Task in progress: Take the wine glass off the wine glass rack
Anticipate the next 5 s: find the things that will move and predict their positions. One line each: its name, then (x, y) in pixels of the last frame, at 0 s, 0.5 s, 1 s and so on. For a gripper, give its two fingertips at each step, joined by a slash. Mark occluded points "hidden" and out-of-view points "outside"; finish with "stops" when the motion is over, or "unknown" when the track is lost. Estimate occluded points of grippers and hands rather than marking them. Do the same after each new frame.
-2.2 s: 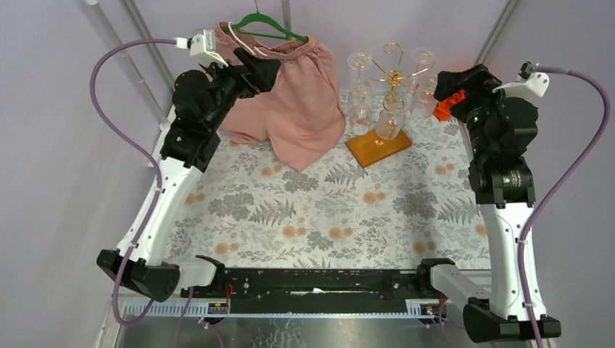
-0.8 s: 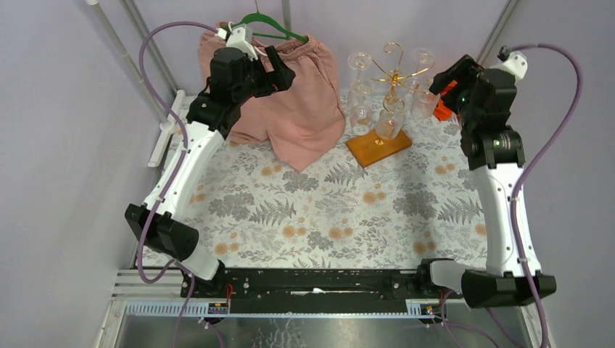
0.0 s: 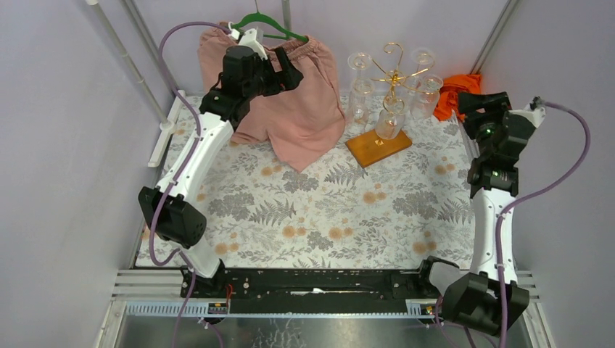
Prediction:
robot's right gripper: (462, 93)/(469, 110) (480, 92)/(472, 105) (469, 82)/(464, 91) (450, 76)/(447, 85) (438, 75)/(436, 81) (438, 76)/(437, 80) (438, 76)/(438, 79) (443, 71)/(443, 75) (441, 72)/(440, 80) (440, 76)/(440, 76) (443, 78)/(443, 78)

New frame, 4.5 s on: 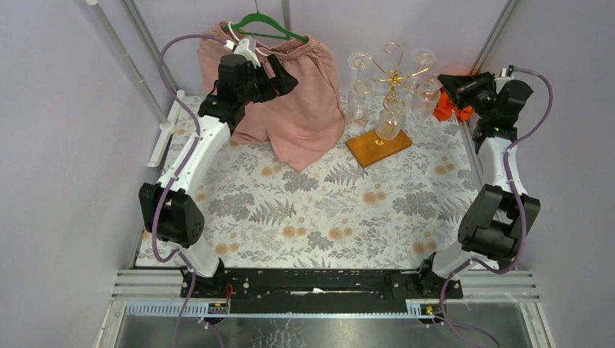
clear wine glass: (426, 99) (427, 100) (429, 101) (425, 103) (420, 99) (418, 94) (423, 92) (433, 96) (450, 94) (449, 81) (395, 68)
robot's left gripper: (276, 88)/(298, 80) (276, 88)/(298, 80) (276, 88)/(298, 81) (277, 89)/(298, 81) (277, 89)/(299, 81) (277, 90)/(299, 82) (277, 90)/(299, 82) (277, 90)/(299, 82) (277, 90)/(299, 82) (283, 90)/(303, 84) (309, 104)/(310, 109)
robot's right gripper: (440, 76)/(440, 76) (443, 78)/(443, 78) (444, 79)/(444, 79) (440, 83)/(440, 83) (431, 77)/(431, 77) (430, 72)/(430, 72) (432, 69)/(432, 69) (446, 75)/(446, 75) (474, 85)/(474, 85) (485, 55)/(485, 55) (413, 43)/(413, 43)

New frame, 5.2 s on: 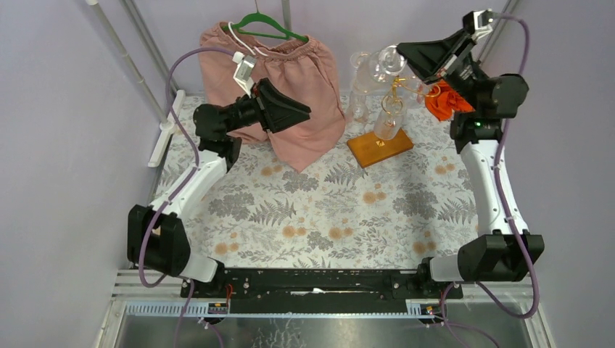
clear wine glass: (379, 69) (343, 83) (322, 93) (307, 98) (295, 101) (290, 97) (280, 94) hidden hidden (219, 148) (217, 152)
robot's left gripper: (310, 108)/(309, 114) (309, 109)/(301, 119) (306, 106)/(297, 114) (300, 105)/(290, 116) (295, 104)/(288, 112) (290, 105)/(287, 108) (282, 103)/(281, 106) (233, 55)/(237, 54) (218, 115)/(223, 112) (223, 140)/(228, 139) (220, 147)/(224, 146)
robot's right gripper: (398, 44)/(398, 44) (354, 61)/(354, 61) (333, 72)/(333, 72) (332, 72)/(332, 72) (314, 82)/(314, 82) (312, 77)/(312, 77) (310, 84)/(292, 93) (303, 88)/(304, 94) (352, 86)/(378, 89) (356, 90)/(387, 94) (362, 85)/(392, 91)

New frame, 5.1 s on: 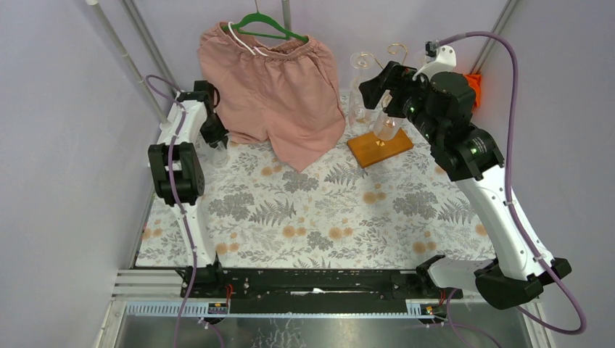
robot's left gripper: (221, 148)/(225, 147) (222, 150)/(226, 148) (212, 144)/(224, 138) (255, 96)/(272, 91) (305, 97)/(314, 95) stops
robot's right gripper: (362, 85)/(392, 91) (360, 89)/(389, 95) (358, 92)/(385, 97) (374, 93)/(400, 102) (395, 102)/(407, 116) (396, 101)/(404, 116) (394, 103)/(401, 116) (396, 104)/(400, 113) (400, 107)/(402, 112) stops

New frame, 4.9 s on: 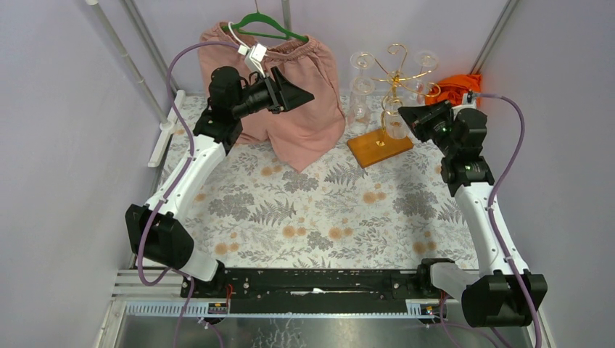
clear wine glass: (395, 120) (390, 119) (386, 115) (385, 110) (389, 108) (398, 109) (404, 118) (395, 126) (373, 120) (348, 110) (330, 104)
robot's left gripper: (306, 97)/(314, 95) (306, 97)/(314, 96) (306, 98)/(314, 96) (305, 98)/(314, 97) (305, 98)/(314, 97) (305, 99)/(314, 97) (306, 100)/(315, 98) (306, 107)/(315, 105) (316, 104)/(315, 107) (325, 106)/(317, 111) (322, 107)/(312, 114)
robot's right gripper: (401, 108)/(402, 110) (396, 108)/(397, 109) (394, 104)/(394, 106) (392, 97)/(392, 98) (397, 92)/(397, 94) (409, 92)/(409, 93) (413, 106)/(413, 108) (402, 123)/(402, 124) (400, 102)/(399, 102) (370, 99)/(369, 100) (356, 97)/(355, 97)

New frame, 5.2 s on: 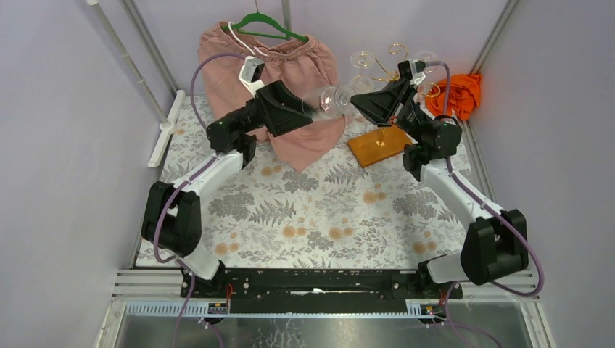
clear wine glass: (326, 103) (314, 106) (310, 105) (275, 58) hidden (240, 148) (247, 155) stops
robot's left gripper: (321, 109)/(311, 117) (312, 115)/(308, 119) (311, 113)/(309, 117) (281, 69)/(284, 70) (247, 113)/(251, 111) (251, 143)/(255, 142) (250, 150)/(254, 149) (250, 147)/(254, 145) (250, 147)/(254, 145) (242, 135)/(252, 131) (273, 94)/(285, 88)
robot's right gripper: (353, 96)/(351, 96) (341, 99)/(339, 100) (343, 98)/(333, 101) (337, 105)/(323, 113) (357, 107)/(375, 106) (354, 117)/(375, 119) (357, 120)/(378, 122) (356, 121)/(378, 123) (355, 124)/(376, 126) (354, 123)/(375, 125) (360, 116)/(382, 121)

